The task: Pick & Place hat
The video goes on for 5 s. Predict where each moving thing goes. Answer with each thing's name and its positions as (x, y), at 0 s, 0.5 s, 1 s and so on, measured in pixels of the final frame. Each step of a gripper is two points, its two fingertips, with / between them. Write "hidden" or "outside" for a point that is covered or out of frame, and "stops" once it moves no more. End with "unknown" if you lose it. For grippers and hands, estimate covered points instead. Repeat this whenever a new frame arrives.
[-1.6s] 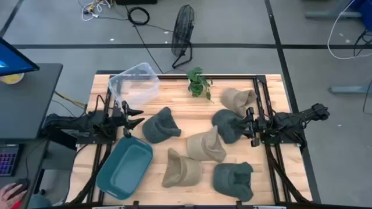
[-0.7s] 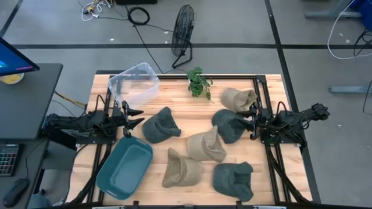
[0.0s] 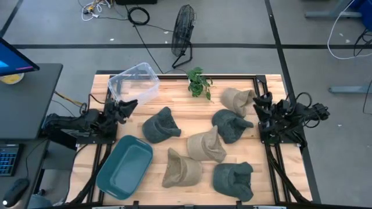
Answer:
tan baseball cap: (238, 101) (238, 101) (238, 101) (238, 101) (238, 101) (238, 101) (238, 101) (238, 101) (235, 101) (233, 93) (227, 70)
robot's left gripper: (138, 100)/(138, 103) (133, 94)/(133, 98) (144, 85)/(145, 91) (148, 82)/(149, 88) stops
robot's right gripper: (254, 104)/(253, 98) (249, 103)/(249, 96) (245, 96)/(249, 93) (251, 103)/(256, 104) (241, 101)/(244, 102) (240, 98)/(243, 98) (240, 99)/(243, 98) (242, 97)/(251, 97) (234, 95)/(241, 96) (234, 94)/(234, 94) (231, 70)/(231, 70)

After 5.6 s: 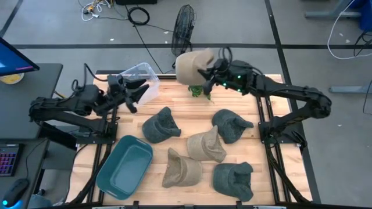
tan baseball cap: (194, 67) (180, 83) (179, 86) (177, 88) (164, 74) (140, 71) (129, 75) (126, 81) (130, 84) (133, 87) (133, 87)
robot's left gripper: (147, 80)/(150, 85) (161, 86)/(165, 89) (167, 92)/(170, 94) (174, 98)/(174, 98) (157, 86)/(158, 86) (136, 82)/(137, 82) (125, 86)/(126, 86) (126, 90)/(127, 91) (126, 93)/(129, 94) (115, 81)/(122, 82) (128, 81)/(128, 81)
robot's right gripper: (197, 70)/(198, 70) (184, 84)/(184, 84) (183, 88)/(183, 88) (184, 91)/(184, 90) (190, 94)/(194, 87) (191, 96)/(196, 88) (192, 97)/(196, 89) (192, 97)/(197, 89) (193, 98)/(197, 90) (192, 100)/(196, 92) (192, 108)/(194, 100)

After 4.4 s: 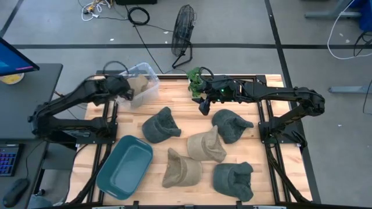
tan baseball cap: (206, 146) (206, 146) (206, 146) (206, 146) (206, 146) (205, 144) (205, 140) (206, 137) (204, 124) (205, 115) (206, 111)
robot's left gripper: (117, 85)/(124, 87) (123, 78)/(124, 78) (144, 89)/(144, 89) (147, 92)/(151, 94) (149, 95)/(152, 99) (149, 96)/(152, 100) (149, 96)/(153, 100) (149, 96)/(153, 99) (165, 108)/(169, 110) (183, 109)/(186, 112) (184, 110)/(187, 112)
robot's right gripper: (192, 100)/(196, 92) (191, 105)/(194, 97) (204, 127)/(205, 126) (211, 141)/(216, 136) (211, 142)/(219, 136) (205, 141)/(211, 138) (209, 139)/(210, 139) (211, 132)/(211, 132) (207, 120)/(207, 120) (212, 110)/(212, 110) (213, 108)/(213, 108)

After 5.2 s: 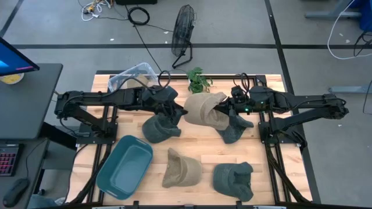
tan baseball cap: (206, 110) (203, 102) (171, 84) (143, 71) (132, 77) (131, 84) (131, 87) (133, 88) stops
robot's left gripper: (185, 109)/(188, 112) (192, 108)/(192, 109) (172, 95)/(172, 95) (133, 83)/(134, 83) (126, 87)/(127, 87) (141, 89)/(141, 89) (140, 89)/(142, 90) (129, 85)/(134, 86) (141, 84)/(142, 84) (136, 85)/(136, 85) (131, 91)/(131, 91)

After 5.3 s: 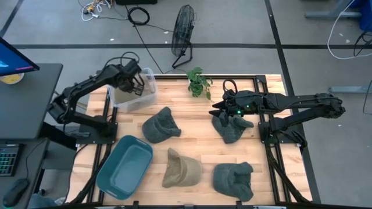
tan baseball cap: (182, 170) (182, 170) (182, 170) (182, 170) (182, 170) (182, 170) (182, 170) (184, 171) (180, 160) (168, 126) (158, 94)
robot's left gripper: (129, 89)/(129, 89) (136, 83)/(136, 83) (145, 89)/(146, 90) (157, 116)/(161, 119) (175, 147)/(179, 149) (182, 163)/(187, 165) (178, 167)/(183, 168) (182, 169)/(186, 170) (189, 169)/(189, 170) (171, 133)/(171, 134) (157, 95)/(157, 95)
robot's right gripper: (209, 112)/(212, 106) (209, 112)/(212, 106) (209, 117)/(211, 111) (206, 131)/(207, 124) (205, 132)/(206, 125) (205, 132)/(206, 125) (206, 132)/(206, 125) (206, 132)/(207, 125) (206, 132)/(207, 125) (207, 130)/(209, 124) (206, 129)/(208, 124)

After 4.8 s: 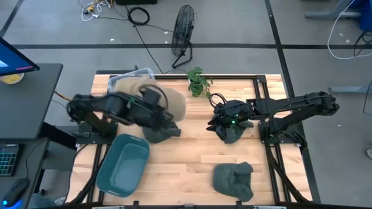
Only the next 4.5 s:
tan baseball cap: (164, 104) (149, 79) (139, 71) (135, 81) (135, 83) (135, 87) (135, 88) stops
robot's left gripper: (164, 107)/(164, 107) (148, 79)/(148, 79) (133, 76)/(133, 76) (143, 81)/(144, 81) (142, 81)/(142, 81) (135, 87)/(135, 87) (134, 91)/(137, 91) (138, 87)/(143, 87) (143, 87)/(143, 87) (139, 100)/(139, 100)
robot's right gripper: (207, 129)/(208, 124) (205, 129)/(206, 123) (203, 124)/(205, 118) (202, 119)/(205, 113) stops

